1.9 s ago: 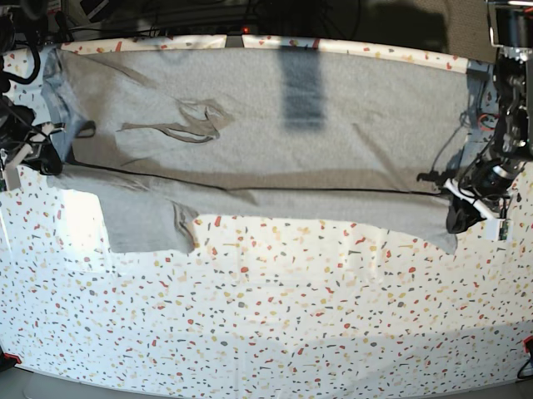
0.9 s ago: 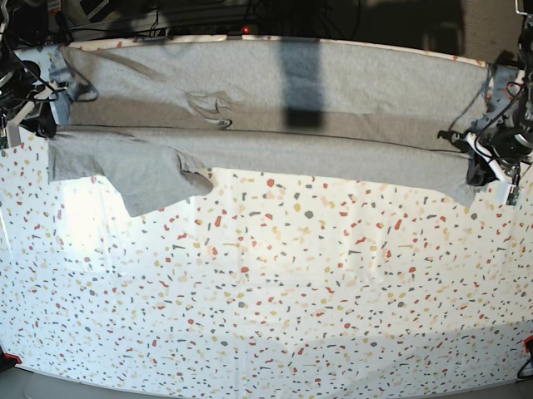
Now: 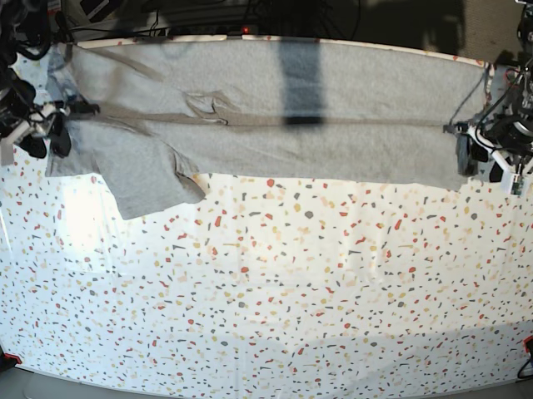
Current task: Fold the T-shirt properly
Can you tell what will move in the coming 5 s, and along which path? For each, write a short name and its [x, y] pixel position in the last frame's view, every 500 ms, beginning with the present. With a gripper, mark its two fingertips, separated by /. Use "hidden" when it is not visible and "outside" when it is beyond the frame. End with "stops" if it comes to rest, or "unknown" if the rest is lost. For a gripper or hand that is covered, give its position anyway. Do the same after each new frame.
robot's left gripper: [488, 179]/[465, 173] [464, 175]/[441, 172] [465, 176]/[442, 173] [466, 176]/[443, 173] [466, 176]/[443, 172] [467, 174]/[444, 170] [467, 174]/[444, 170] [468, 174]/[444, 170] [480, 181]/[458, 180] [485, 138]/[467, 139] [480, 125]/[464, 126]
robot's right gripper: [73, 162]/[53, 166] [135, 217]/[113, 224] [133, 224]/[113, 227] [142, 215]/[127, 218] [145, 217]/[144, 218] [175, 196]/[174, 197] [213, 107]/[212, 108] [224, 71]/[211, 88] [213, 110]/[196, 129] [182, 130]/[164, 146] [182, 129]/[164, 146]

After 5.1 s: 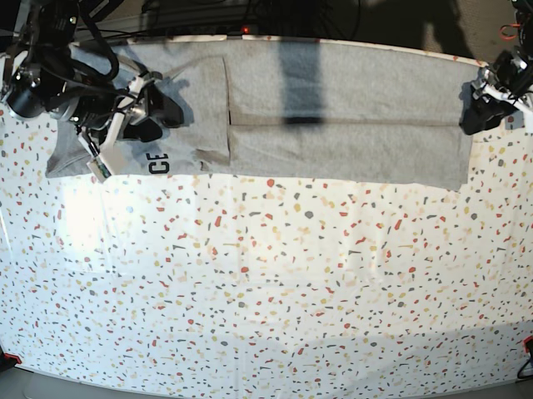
grey printed T-shirt: [260, 111] [260, 111] [271, 114] [288, 117] [262, 115] [245, 114] stops
robot's left gripper: [473, 122]/[458, 123] [446, 124]/[443, 124] [472, 143]/[471, 143] [483, 157]/[482, 157] [352, 134]/[351, 134] [264, 115]/[262, 114] [263, 152]/[246, 139] [313, 131]/[294, 119] [286, 143]/[266, 131] [223, 177]/[203, 163] [226, 194]/[206, 177]
robot's right gripper: [182, 129]/[164, 146] [182, 129]/[164, 146] [189, 127]/[171, 143] [210, 129]/[191, 144] [209, 131]/[191, 146] [210, 133]/[191, 148] [210, 134]/[191, 149] [209, 135]/[190, 150] [209, 129]/[190, 144] [208, 130]/[189, 145] [198, 131]/[178, 145]

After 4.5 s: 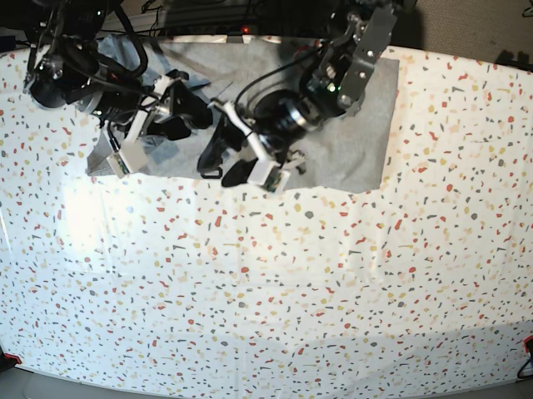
grey printed T-shirt: [243, 114] [243, 114] [243, 114] [243, 114] [244, 114] [247, 113] [235, 116] [231, 120] [260, 121] [291, 120] [310, 121]
robot's left gripper: [223, 177]/[203, 163] [226, 194]/[206, 177] [364, 193]/[343, 185] [397, 162]/[377, 154] [397, 162]/[377, 153] [396, 161]/[377, 152] [395, 149]/[376, 140] [381, 132]/[362, 125] [355, 128]/[335, 121] stops
robot's right gripper: [208, 130]/[189, 145] [198, 131]/[178, 145] [129, 123]/[111, 135] [103, 113]/[89, 117] [124, 123]/[111, 123] [154, 125]/[140, 127] [148, 126]/[146, 126] [123, 147]/[121, 147] [234, 152]/[232, 153] [336, 143]/[334, 144] [415, 112]/[395, 139]

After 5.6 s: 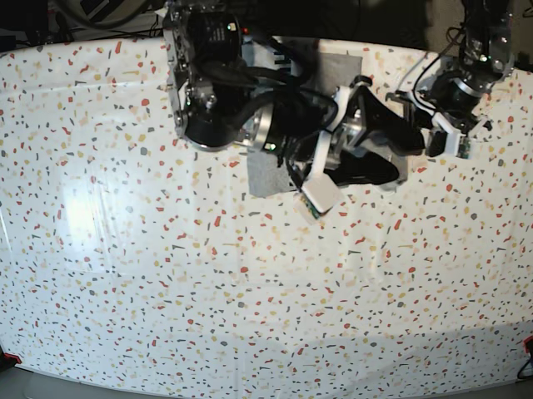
grey printed T-shirt: [312, 121] [312, 121] [313, 121] [315, 121] [321, 120] [336, 119] [347, 121] [348, 125] [350, 135] [334, 146] [318, 158]
robot's left gripper: [426, 151]/[406, 145] [403, 169]/[381, 159] [332, 178]/[309, 164] [322, 154]/[320, 153] [367, 98]/[365, 97] [443, 91]/[422, 81] [469, 99]/[447, 91] [419, 72]/[401, 65] [407, 105]/[390, 100] [390, 158]/[374, 153] [377, 191]/[361, 186]
robot's right gripper: [436, 144]/[416, 181] [289, 211]/[258, 232] [178, 190]/[148, 200] [178, 187]/[148, 197] [178, 187]/[148, 197] [180, 187]/[150, 197] [263, 168]/[235, 189] [279, 216]/[279, 216] [273, 181]/[272, 181] [251, 155]/[250, 156] [238, 141]/[237, 142]

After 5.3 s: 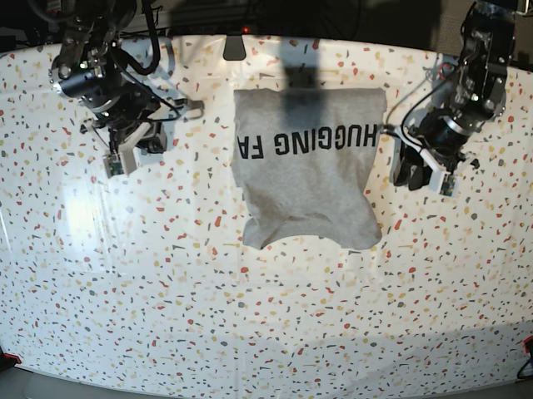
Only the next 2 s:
robot's left gripper: [409, 183]/[397, 179] [451, 100]/[440, 97] [477, 11]/[467, 8] outside outside
robot's right gripper: [174, 158]/[173, 158] [122, 79]/[121, 80] outside outside outside

